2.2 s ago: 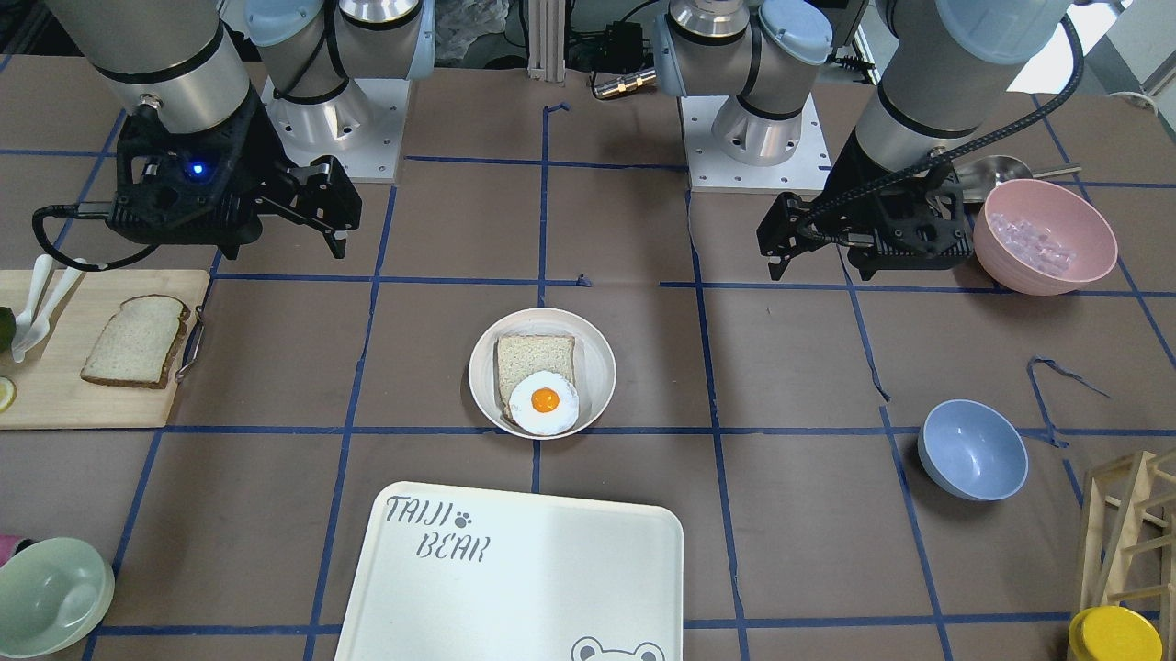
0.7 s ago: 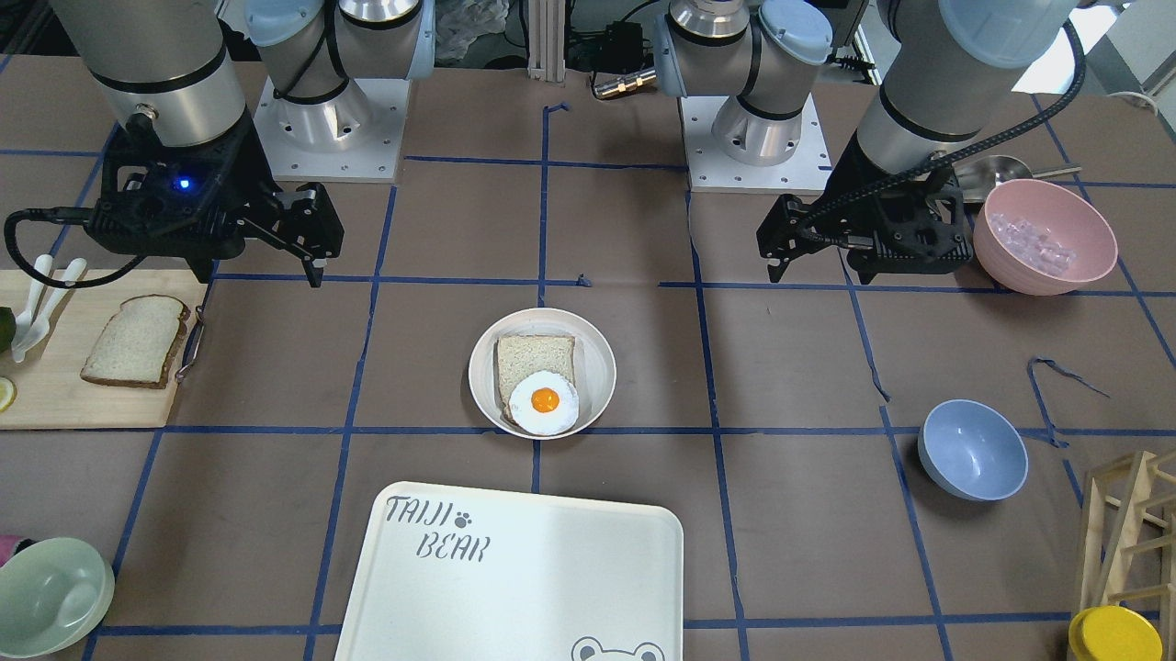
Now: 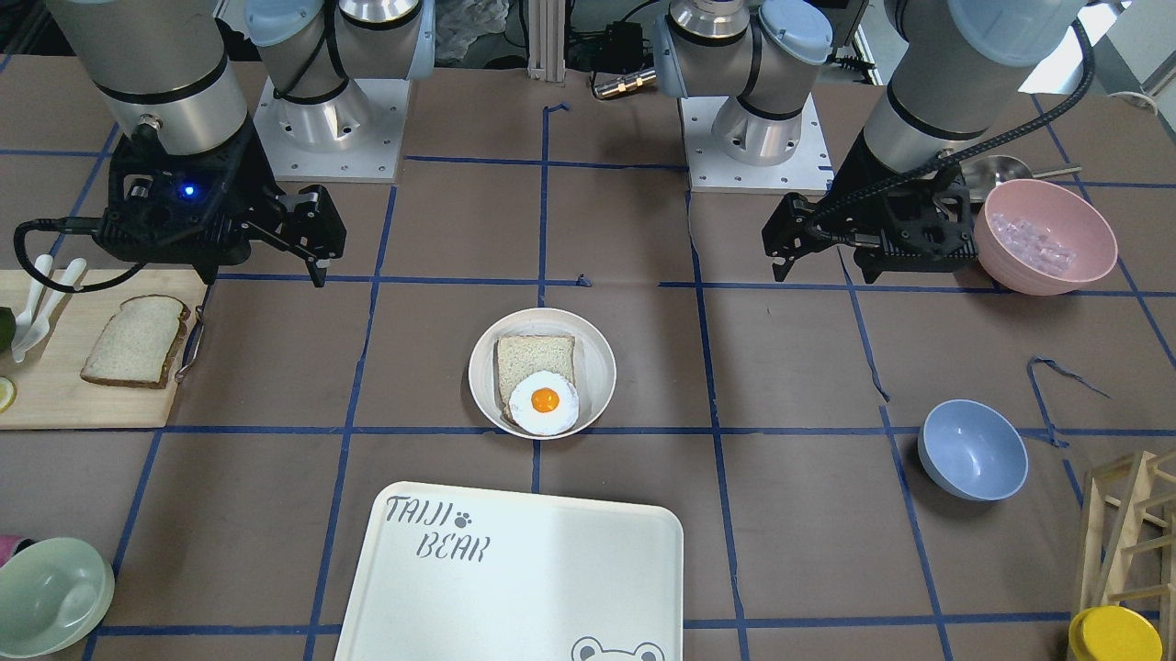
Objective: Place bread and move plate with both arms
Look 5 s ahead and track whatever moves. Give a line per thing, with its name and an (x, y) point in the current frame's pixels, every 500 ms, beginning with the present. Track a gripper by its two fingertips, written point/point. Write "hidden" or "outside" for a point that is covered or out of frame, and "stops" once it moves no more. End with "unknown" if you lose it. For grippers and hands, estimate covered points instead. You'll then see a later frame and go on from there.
plain bread slice: (136, 342) (136, 342) (136, 342) (136, 342) (136, 342) (135, 342) (133, 342) (131, 342) (207, 349) (302, 359) (398, 368)
robot's right gripper: (318, 278)/(218, 275) (312, 288)/(216, 283) (208, 316)/(128, 301) (181, 340)/(113, 324) (198, 345)/(145, 333) (196, 340)/(161, 331) (180, 334)/(173, 332) (171, 329)/(168, 328) (150, 317)/(146, 317) (211, 324)/(207, 323) (419, 329)/(416, 328)

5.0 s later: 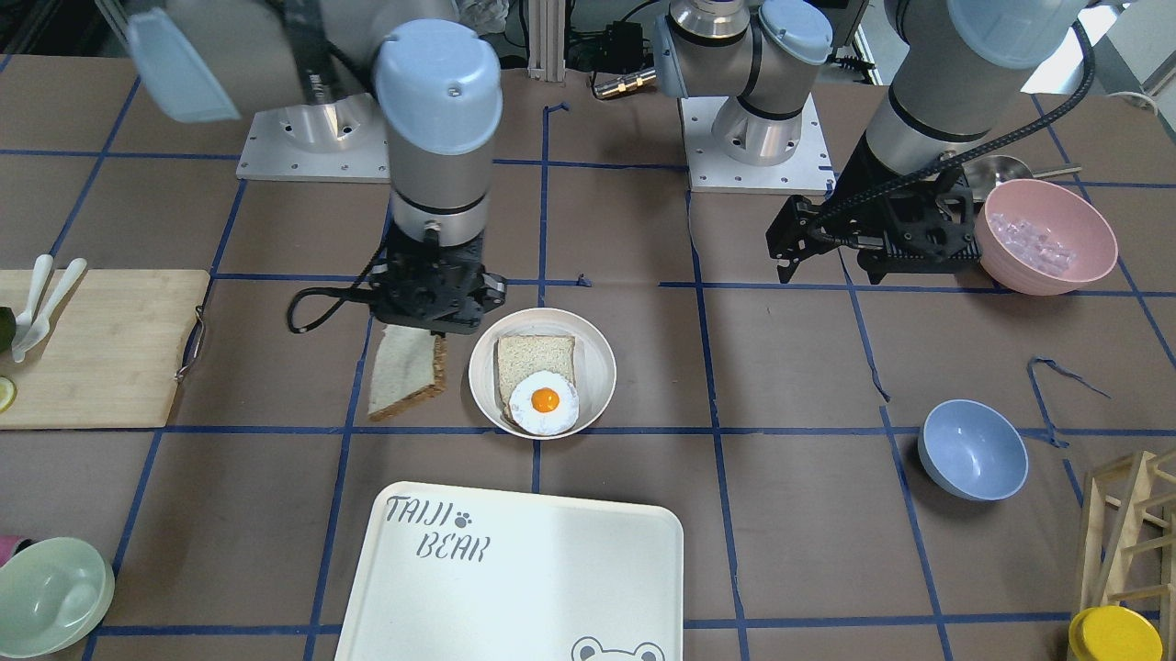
plain bread slice: (406, 369) (463, 375) (519, 382) (523, 376) (526, 371) stops
robot's left gripper: (866, 279)/(785, 277) (865, 279)/(784, 277) (865, 278)/(785, 277) (866, 278)/(785, 277) (865, 278)/(785, 277) (864, 279)/(784, 277) (857, 291)/(777, 289) (841, 309)/(765, 310) (785, 344)/(715, 348) (697, 379)/(631, 376) (655, 389)/(604, 385)
robot's right gripper: (434, 328)/(431, 327) (540, 333)/(537, 332) (549, 349)/(546, 348) (558, 345)/(556, 345) (555, 341)/(552, 341) (570, 367)/(521, 361) (405, 330)/(316, 327) (323, 246)/(219, 249) stops

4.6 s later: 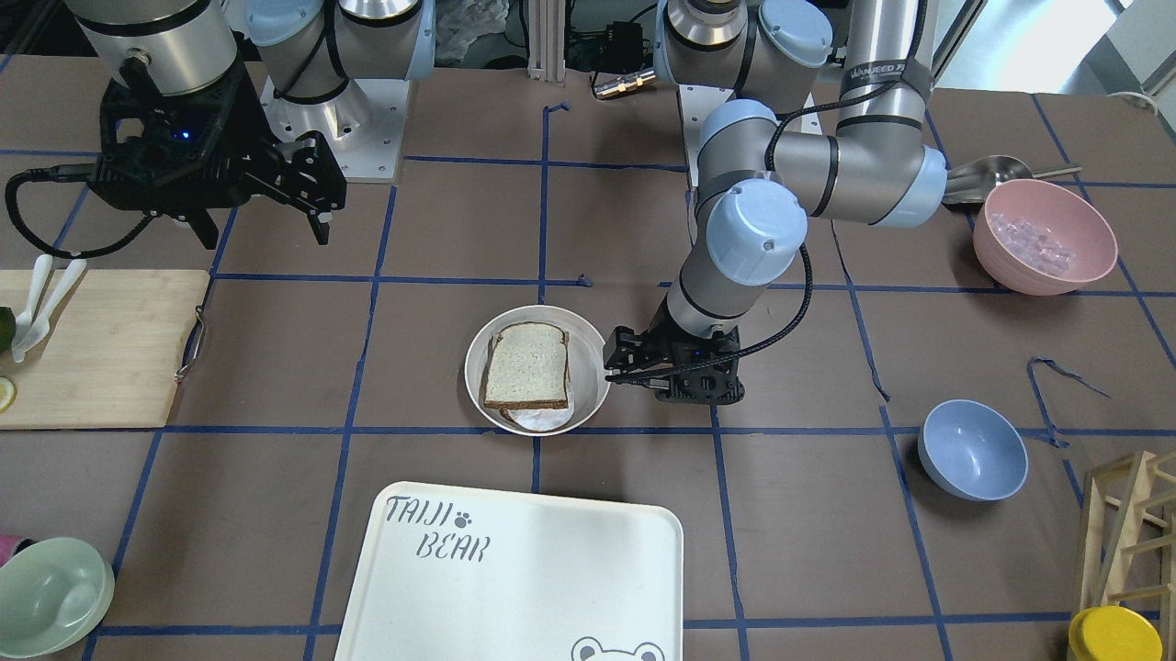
plain bread slice: (527, 367) (529, 367) (530, 366) (531, 369) (528, 399) (522, 440) (514, 501) (506, 562) (498, 597) stops
white round plate: (538, 371) (540, 370) (541, 370) (542, 372) (541, 400) (537, 440) (529, 498) (520, 557) (512, 591) stops
egg-topped bread slice: (531, 369) (532, 368) (534, 368) (534, 371) (532, 398) (528, 438) (520, 496) (511, 555) (503, 587) stops
fried egg: (540, 400) (542, 400) (543, 399) (544, 402) (546, 432) (545, 474) (539, 535) (532, 596) (528, 629) stops
robot's left gripper: (684, 383)/(620, 379) (652, 389)/(602, 385) (639, 388)/(599, 384) (624, 387)/(604, 386) (615, 400)/(611, 400) (618, 414)/(615, 414) (628, 461)/(625, 461) (614, 565)/(611, 565) (604, 598)/(597, 597) (656, 586)/(599, 584) (784, 524)/(702, 528)

